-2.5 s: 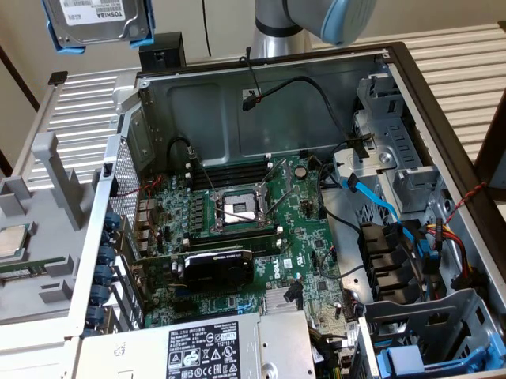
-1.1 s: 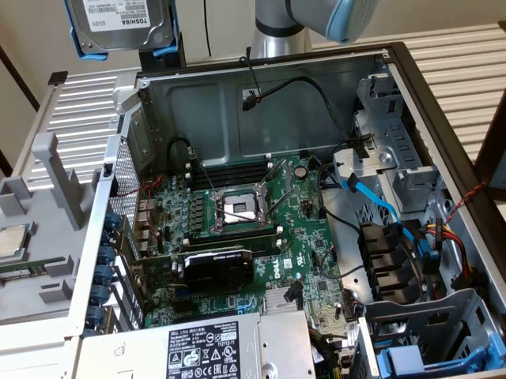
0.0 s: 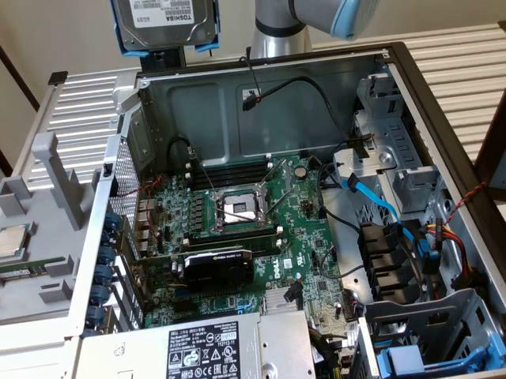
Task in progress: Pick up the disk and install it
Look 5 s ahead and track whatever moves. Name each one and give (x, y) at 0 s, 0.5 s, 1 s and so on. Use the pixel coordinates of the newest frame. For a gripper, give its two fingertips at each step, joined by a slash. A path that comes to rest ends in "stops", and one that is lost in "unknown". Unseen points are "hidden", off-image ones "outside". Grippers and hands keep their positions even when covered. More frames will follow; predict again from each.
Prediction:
hard disk in blue caddy: (164, 5) (171, 9) (177, 13) (186, 17) (201, 21) (216, 26) (227, 35) (238, 44) (258, 52) (280, 59) (303, 67)

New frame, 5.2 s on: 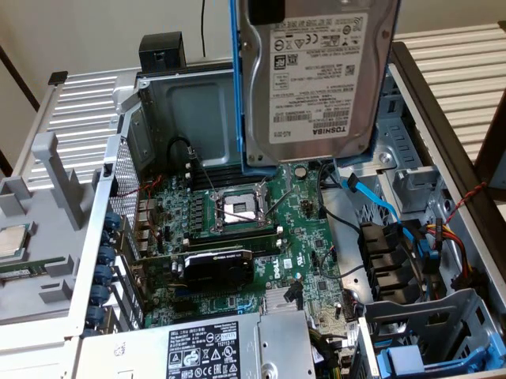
hard disk in blue caddy: (311, 69) (343, 74) (374, 78) (405, 82) (427, 97) (446, 115) (457, 130) (462, 143) (468, 160) (473, 171) (477, 176)
black two-finger gripper: (266, 19)/(266, 5) (303, 27)/(300, 12) (339, 34)/(334, 19) (375, 42)/(369, 25) (405, 62)/(397, 45) (433, 86)/(424, 68) (450, 109)/(440, 90) (460, 131)/(450, 112) (468, 156)/(458, 137) (474, 168)/(464, 149) (479, 173)/(469, 154)

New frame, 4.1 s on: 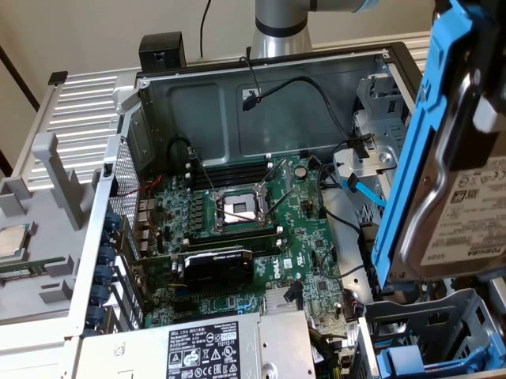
hard disk in blue caddy: (469, 166) (474, 173) (477, 177) (480, 179) (476, 190) (473, 201) (469, 211) (466, 222) (464, 226) (462, 230) (459, 234)
black two-finger gripper: (469, 163)/(459, 144) (475, 169)/(465, 150) (480, 174)/(469, 155) (483, 176)/(473, 157) (480, 188)/(470, 169) (476, 200)/(466, 181) (473, 212)/(463, 193) (470, 223)/(460, 205) (467, 228)/(457, 210) (464, 232)/(455, 214) (461, 237)/(452, 218)

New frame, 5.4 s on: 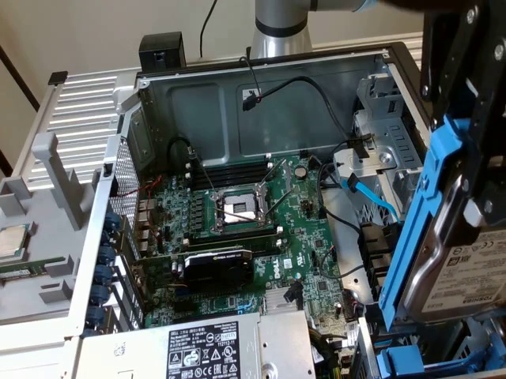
hard disk in blue caddy: (458, 237) (455, 242) (451, 249) (447, 245) (444, 244) (444, 244) (444, 245) (443, 246) (440, 246) stops
black two-finger gripper: (459, 240)/(450, 222) (455, 245)/(446, 227) (451, 253)/(442, 235) (444, 249)/(436, 231) (440, 247)/(432, 229) (440, 248)/(432, 229) (440, 248)/(432, 230) (439, 249)/(431, 231) (437, 249)/(429, 231) stops

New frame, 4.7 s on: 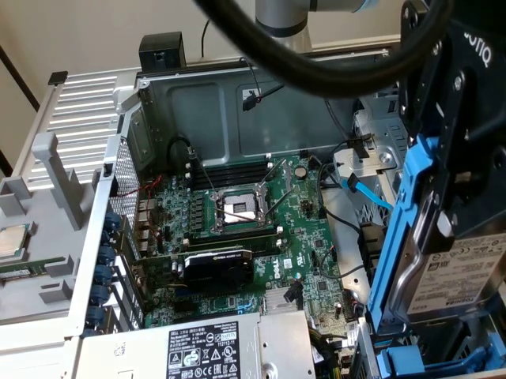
hard disk in blue caddy: (437, 246) (436, 247) (435, 249) (433, 253) (433, 255) (433, 257) (433, 257) (432, 258) (432, 258) stops
black two-finger gripper: (435, 248)/(427, 230) (434, 249)/(426, 231) (432, 251)/(424, 233) (431, 255)/(423, 237) (431, 257)/(423, 239) (431, 259)/(423, 240) (432, 260)/(424, 242) (431, 260)/(423, 242) (430, 260)/(422, 242) (429, 261)/(421, 243) (426, 261)/(418, 243)

